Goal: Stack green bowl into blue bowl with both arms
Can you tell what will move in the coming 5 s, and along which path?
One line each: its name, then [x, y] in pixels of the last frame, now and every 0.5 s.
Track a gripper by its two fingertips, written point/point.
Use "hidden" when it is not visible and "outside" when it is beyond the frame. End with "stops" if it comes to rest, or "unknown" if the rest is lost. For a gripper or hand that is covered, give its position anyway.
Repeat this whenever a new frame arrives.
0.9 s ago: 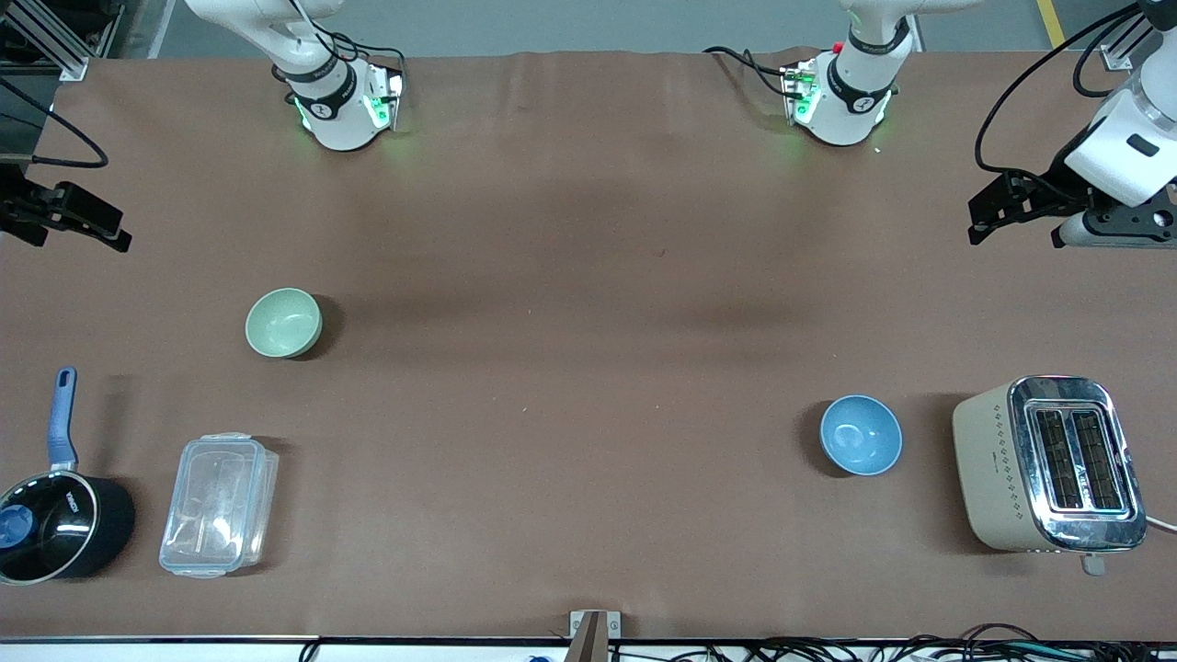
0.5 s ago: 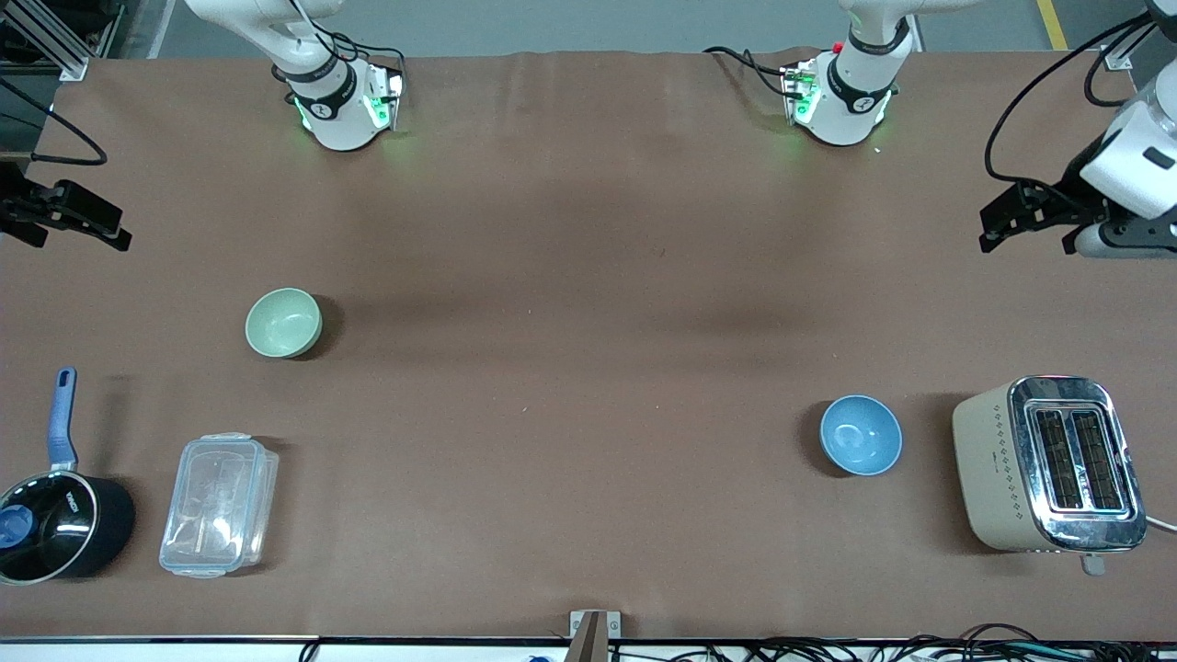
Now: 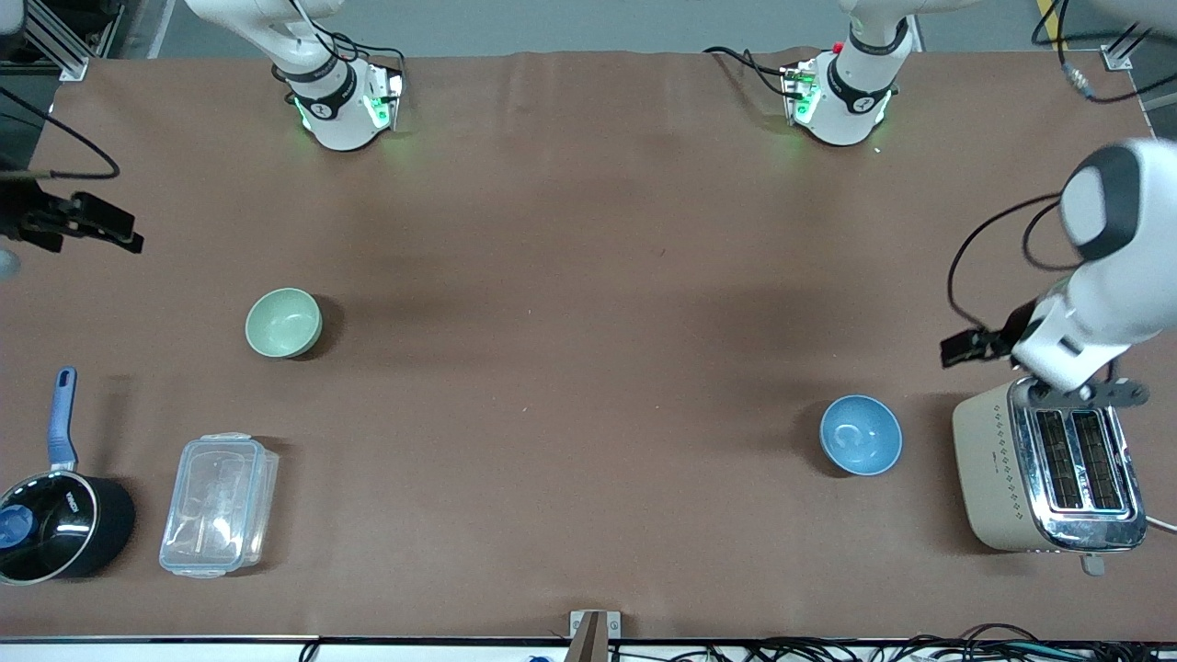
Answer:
green bowl: [283, 324] [283, 324] [283, 324] [283, 324] [289, 317] [279, 306] [319, 292] [444, 307] [532, 315] [552, 322] [552, 324]
blue bowl: [861, 434] [861, 434] [854, 433] [836, 429] [684, 391] [572, 332] [554, 326] stops
robot's left gripper: [948, 361]/[1011, 359] [886, 415]/[938, 412] [878, 422]/[902, 421] [876, 429]/[879, 429] [713, 381]/[715, 381] [599, 317]/[601, 317] [581, 317]/[585, 316] [615, 371]/[651, 357] [836, 381]/[896, 358] [977, 302]/[1053, 293] [1005, 237]/[1086, 233]
robot's right gripper: [64, 245]/[138, 246] [167, 303]/[223, 304] [224, 312]/[272, 314] [244, 318]/[283, 320] [261, 322]/[266, 323] [234, 304]/[237, 305] [276, 290]/[279, 291] [406, 307]/[409, 307] [503, 310]/[506, 311] [516, 317]/[519, 317] [517, 323]/[519, 323]

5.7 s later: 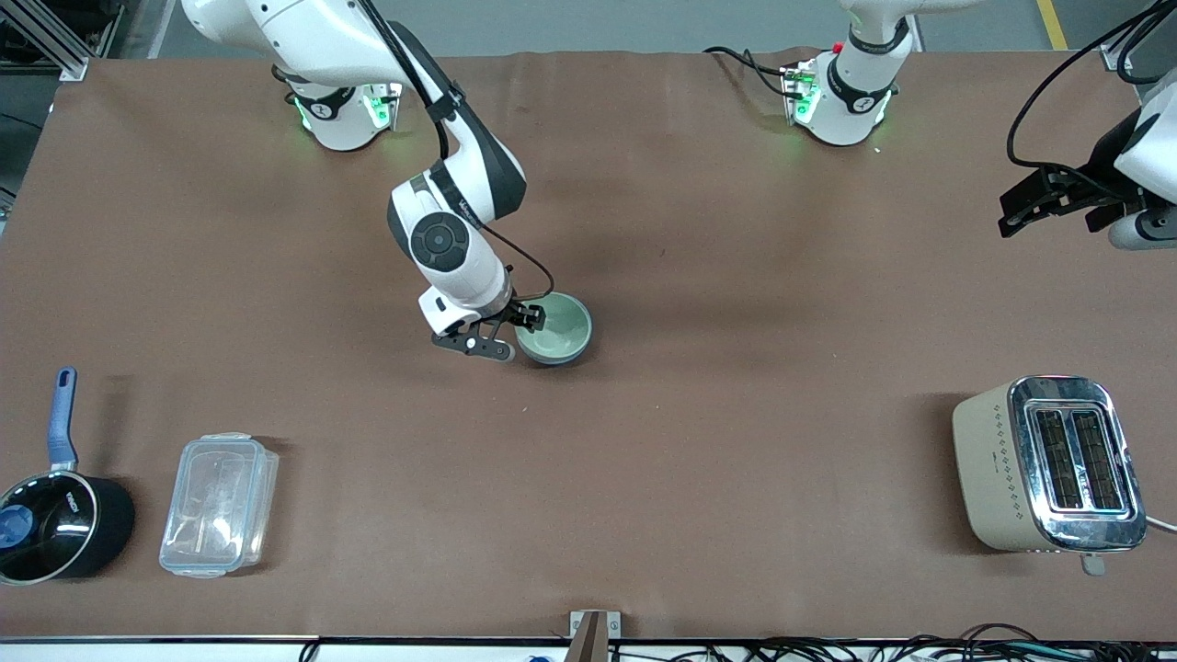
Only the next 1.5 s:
robot's right gripper: [498, 320]/[531, 327] [361, 308]/[419, 323] [99, 270]/[172, 286] [36, 236]/[112, 244]

